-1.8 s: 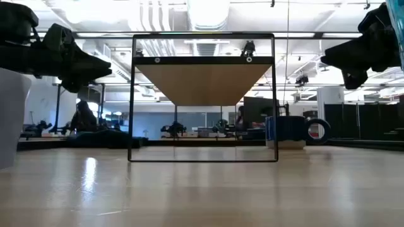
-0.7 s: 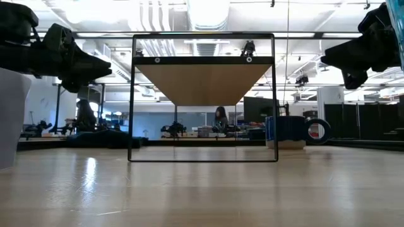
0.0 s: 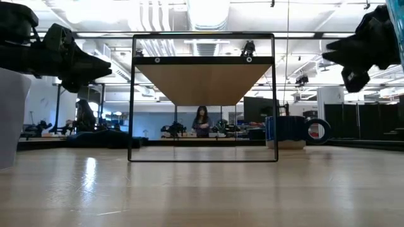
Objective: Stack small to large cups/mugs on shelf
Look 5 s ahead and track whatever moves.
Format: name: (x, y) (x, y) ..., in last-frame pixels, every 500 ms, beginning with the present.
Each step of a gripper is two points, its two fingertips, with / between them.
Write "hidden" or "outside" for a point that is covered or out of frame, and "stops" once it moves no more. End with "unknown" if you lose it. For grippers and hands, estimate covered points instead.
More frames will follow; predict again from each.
translucent teal cup: (398, 32) (398, 32) (398, 32) (398, 32) (398, 32) (398, 32) (398, 32) (398, 32) (398, 32) (397, 38) (394, 53)
robot's right gripper: (327, 48)/(324, 55) (335, 18)/(332, 27) outside/(322, 3) outside/(346, 1) outside outside outside outside outside/(392, 4) outside/(402, 50) outside

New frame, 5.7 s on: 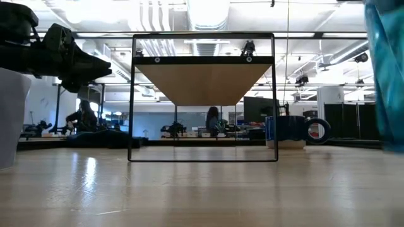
translucent teal cup: (389, 74) (329, 54) (268, 34) (229, 26) (224, 35) (219, 44) (221, 46) (222, 47) (221, 46) (217, 48) (210, 53)
robot's left gripper: (110, 76)/(109, 71) (110, 76)/(109, 71) (110, 76)/(109, 71) (110, 76)/(109, 71) (110, 76)/(109, 71) (110, 76)/(109, 71) (107, 33)/(104, 22) (104, 23)/(104, 13) (144, 35)/(148, 30) (168, 57)/(171, 52) (174, 60)/(175, 55)
robot's right gripper: (397, 4)/(397, 4) outside outside (234, 23)/(234, 23) (226, 41)/(226, 42) (226, 44)/(226, 44) (230, 45)/(230, 45) (230, 46)/(230, 46) (228, 45)/(228, 45) (225, 55)/(225, 55) (220, 54)/(221, 55)

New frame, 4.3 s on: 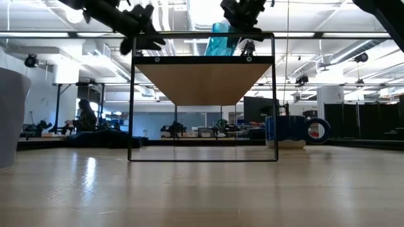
translucent teal cup: (220, 47) (213, 51) (209, 53) (210, 54) (212, 55) (213, 56) (214, 57) (211, 58) (207, 59) stops
robot's left gripper: (162, 49)/(165, 44) (171, 59)/(173, 54) (183, 70)/(184, 64) (188, 76)/(190, 71) (190, 81)/(192, 76) (191, 81)/(193, 76) (191, 81)/(193, 76) (193, 81)/(194, 75) (192, 82)/(194, 77) (191, 82)/(193, 76) (187, 67)/(189, 61)
robot's right gripper: (230, 48)/(230, 48) (219, 59)/(220, 59) (219, 54)/(219, 54) (220, 55)/(220, 55) (221, 56)/(221, 56) (221, 57)/(221, 58) (219, 55)/(222, 58) (214, 53)/(219, 57) (213, 52)/(216, 56) (214, 50)/(219, 54) (217, 37)/(221, 42)

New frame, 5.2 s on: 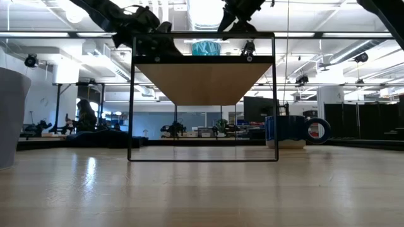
robot's left gripper: (183, 68)/(185, 62) (169, 38)/(170, 31) (137, 52)/(140, 44) (127, 51)/(129, 42) (130, 58)/(132, 49) (133, 53)/(135, 44) (134, 55)/(136, 46) (135, 59)/(137, 50) stops
robot's right gripper: (218, 34)/(222, 39) (233, 16)/(237, 22) (257, 22)/(261, 27) (281, 23)/(286, 28) (329, 19)/(335, 26) (402, 10)/outside outside outside outside outside outside

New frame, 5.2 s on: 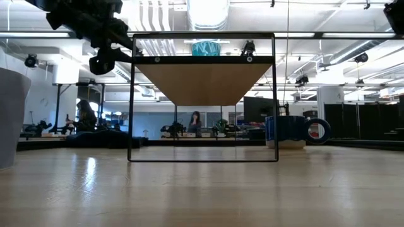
tall cream cup: hidden (357, 37) (264, 28) (247, 35) (229, 42) (211, 49) (210, 51) (209, 52) (209, 53) (209, 55) (210, 57)
robot's left gripper: (135, 60)/(137, 51) (134, 60)/(137, 51) (135, 60)/(137, 51) (135, 61)/(137, 52) (153, 52)/(154, 42) (170, 61)/(171, 52) (183, 63)/(185, 54) (184, 66)/(186, 57) (190, 76)/(193, 67) (190, 72)/(193, 63) (190, 72)/(193, 63)
robot's right gripper: outside (358, 23)/(358, 23) (275, 15)/(275, 15) (232, 40)/(232, 40) (219, 43)/(219, 43) (222, 46)/(222, 46) (220, 49)/(220, 49) (219, 49)/(219, 49) (216, 47)/(217, 47) (215, 45)/(217, 47) (216, 47)/(219, 50)

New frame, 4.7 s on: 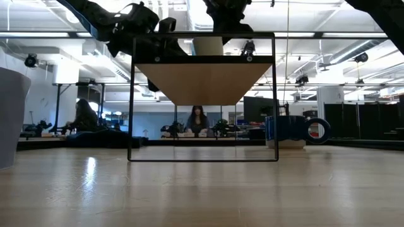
robot's left gripper: (190, 72)/(193, 63) (190, 73)/(192, 64) (190, 73)/(192, 64) (190, 72)/(193, 64) (190, 72)/(193, 64) (190, 72)/(193, 63) (190, 71)/(193, 62) (190, 72)/(193, 63) (188, 68)/(190, 59) (179, 74)/(182, 65) (163, 51)/(165, 41)
robot's right gripper: (214, 45)/(218, 48) (219, 48)/(222, 51) (214, 45)/(217, 48) (211, 44)/(215, 48) (213, 42)/(217, 45) (241, 29)/(244, 31) (233, 53)/(233, 53) (224, 50)/(224, 50) (224, 51)/(224, 51) (230, 49)/(230, 49) (267, 39)/(268, 40)

